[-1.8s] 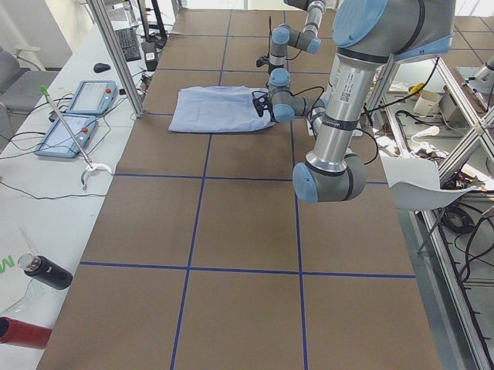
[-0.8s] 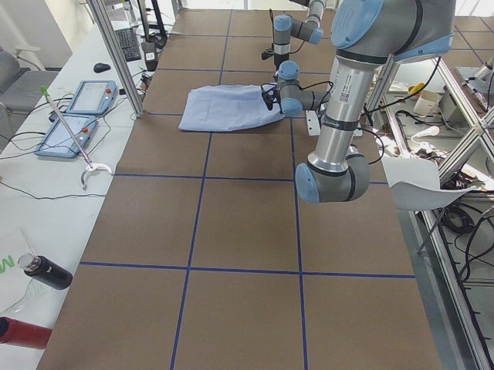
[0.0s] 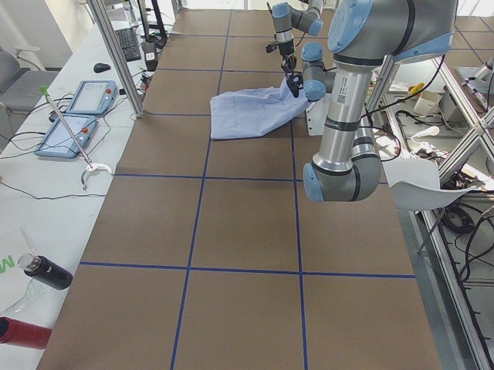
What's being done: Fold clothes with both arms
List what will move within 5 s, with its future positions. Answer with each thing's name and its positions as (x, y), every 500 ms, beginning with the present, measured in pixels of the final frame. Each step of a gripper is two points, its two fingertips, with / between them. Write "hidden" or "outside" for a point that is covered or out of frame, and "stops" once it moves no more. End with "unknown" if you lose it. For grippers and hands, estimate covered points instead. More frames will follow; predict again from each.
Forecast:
light blue shirt: (254, 113) (247, 114) (241, 114) (237, 114) (234, 114) (232, 114) stops
robot's left gripper: (311, 101)/(311, 101) (286, 99)/(286, 98) (254, 100)/(254, 100) (230, 105)/(230, 105) (218, 116)/(217, 115) (213, 119)/(213, 119) (209, 118)/(209, 118) (207, 124)/(202, 113) (213, 126)/(206, 109) (213, 137)/(210, 118) (192, 161)/(196, 142)
robot's right gripper: (293, 80)/(293, 80) (275, 74)/(275, 74) (252, 77)/(252, 77) (231, 81)/(231, 81) (224, 89)/(224, 89) (223, 90)/(223, 90) (219, 89)/(220, 89) (212, 87)/(221, 83) (211, 87)/(220, 82) (210, 75)/(213, 68) (211, 46)/(210, 36)

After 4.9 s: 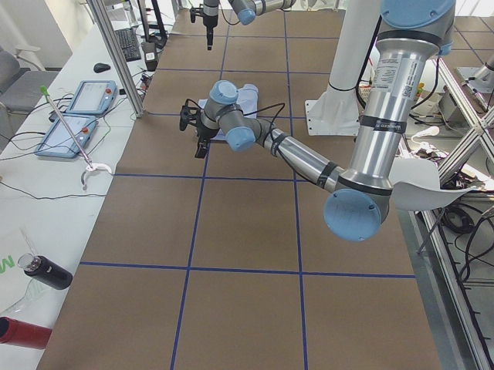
robot's left gripper: (197, 157)/(199, 138) (171, 192)/(179, 173) (165, 217)/(175, 194) (171, 236)/(179, 212) (190, 268)/(198, 242) (193, 276)/(199, 248) (211, 282)/(214, 253) (215, 281)/(217, 252) (211, 271)/(212, 243) stops
robot's right gripper: (210, 50)/(210, 41) (216, 26)/(214, 17) (221, 17)/(219, 10) (228, 13)/(226, 5) (238, 10)/(238, 3) (244, 11)/(245, 5) (245, 11)/(246, 6) (246, 10)/(249, 5) stops

